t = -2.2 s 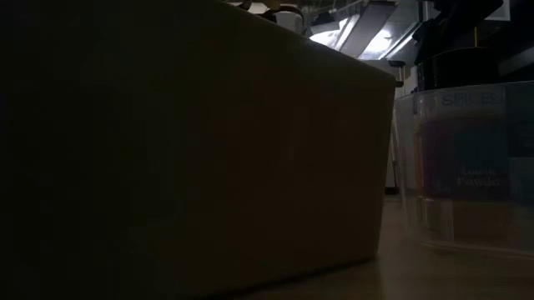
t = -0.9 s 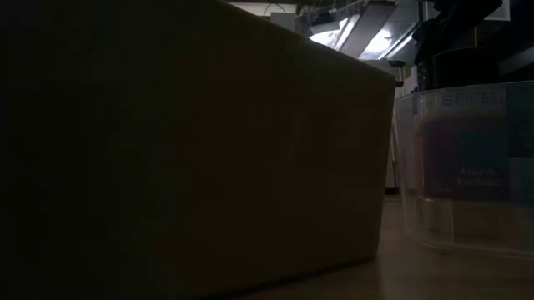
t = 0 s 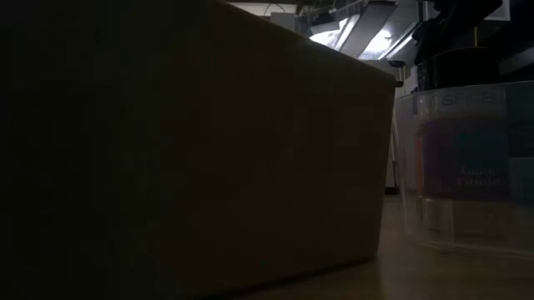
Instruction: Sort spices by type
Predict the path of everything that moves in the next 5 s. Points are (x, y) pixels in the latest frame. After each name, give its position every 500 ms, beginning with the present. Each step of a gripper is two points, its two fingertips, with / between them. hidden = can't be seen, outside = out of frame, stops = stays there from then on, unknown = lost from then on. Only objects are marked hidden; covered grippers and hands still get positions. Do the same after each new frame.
right gripper: (416, 63)/(413, 37) (416, 63)/(413, 37) (415, 63)/(413, 37) (413, 62)/(411, 36) (411, 61)/(410, 34) (410, 65)/(408, 36) (407, 77)/(403, 42) (392, 77)/(387, 50) (374, 74)/(368, 58) (367, 65)/(365, 51) (367, 52)/(373, 32)

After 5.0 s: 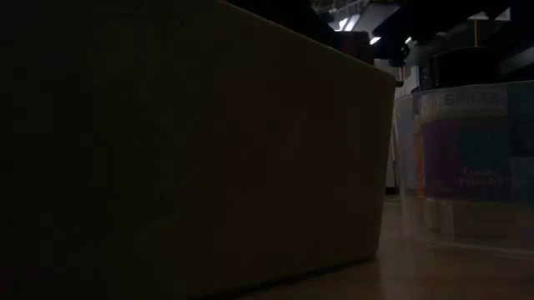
tan spice jar with maroon label: hidden hidden hidden hidden hidden hidden (369, 29) (382, 61) (379, 69) (376, 65) (374, 62)
left gripper: (349, 55)/(355, 43) outside outside outside outside outside outside (350, 24)/(340, 15) (368, 32)/(353, 21) (367, 40)/(356, 29) (366, 48)/(358, 37)
right gripper: (367, 52)/(373, 32) outside outside outside outside outside (369, 24)/(352, 24) (384, 61)/(369, 52) (376, 70)/(360, 60) (378, 70)/(362, 60) (379, 71)/(365, 60)

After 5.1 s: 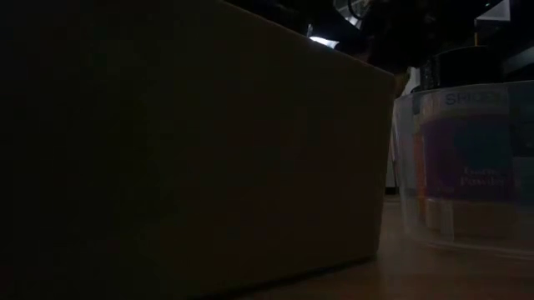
tan spice jar with maroon label: (374, 61) (374, 60) (375, 59) (371, 54) (333, 34) (249, 2) hidden hidden hidden hidden hidden
left gripper: (365, 49)/(359, 38) (366, 51)/(359, 40) (367, 53)/(361, 42) (363, 49)/(361, 39) (326, 32)/(329, 23) (250, 4)/(255, 0) outside outside outside outside outside
right gripper: (380, 71)/(365, 60) (380, 70)/(365, 59) (380, 69)/(365, 58) (381, 68)/(365, 58) (383, 69)/(365, 60) (380, 75)/(365, 62) (380, 75)/(364, 62) (380, 75)/(364, 62) (380, 75)/(364, 62) (385, 85)/(369, 68) (386, 99)/(368, 80)

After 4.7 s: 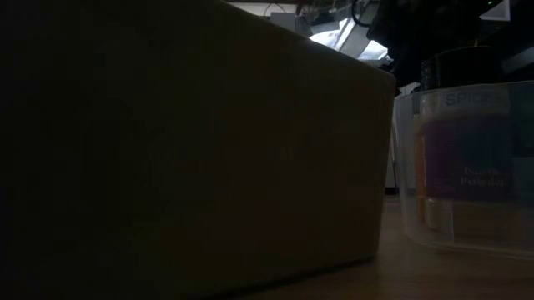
right gripper: (389, 92)/(373, 72) (384, 104)/(365, 85) (385, 125)/(368, 110) (385, 140)/(369, 128) (385, 146)/(368, 135) (384, 152)/(367, 143) (384, 151)/(367, 143) (380, 140)/(364, 132) (371, 128)/(354, 119) (354, 112)/(337, 103) (343, 99)/(327, 90)

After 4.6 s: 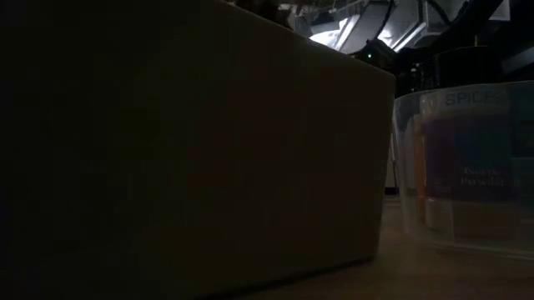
right gripper: (350, 108)/(334, 100) (341, 97)/(325, 88) (331, 85)/(316, 76) (321, 73)/(307, 63) (328, 74)/(313, 63) (338, 75)/(322, 61) (356, 71)/(348, 54) (365, 58)/(374, 40) (384, 51)/(391, 33) (391, 61)/(404, 46) (397, 68)/(410, 52)

